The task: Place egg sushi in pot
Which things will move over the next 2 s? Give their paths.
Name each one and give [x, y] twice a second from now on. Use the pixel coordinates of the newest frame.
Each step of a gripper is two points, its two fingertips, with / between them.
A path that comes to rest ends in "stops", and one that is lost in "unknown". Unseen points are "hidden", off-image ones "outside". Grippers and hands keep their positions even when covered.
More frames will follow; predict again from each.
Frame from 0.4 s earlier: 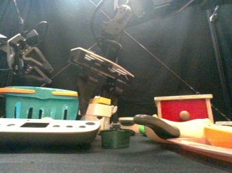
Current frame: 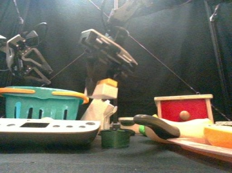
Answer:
egg sushi: [105, 89] [131, 84] hidden hidden hidden
right gripper: [89, 96]/[108, 95] [120, 87]/[135, 88] [123, 100]/[137, 101] [125, 114]/[139, 115] [127, 122]/[140, 122]

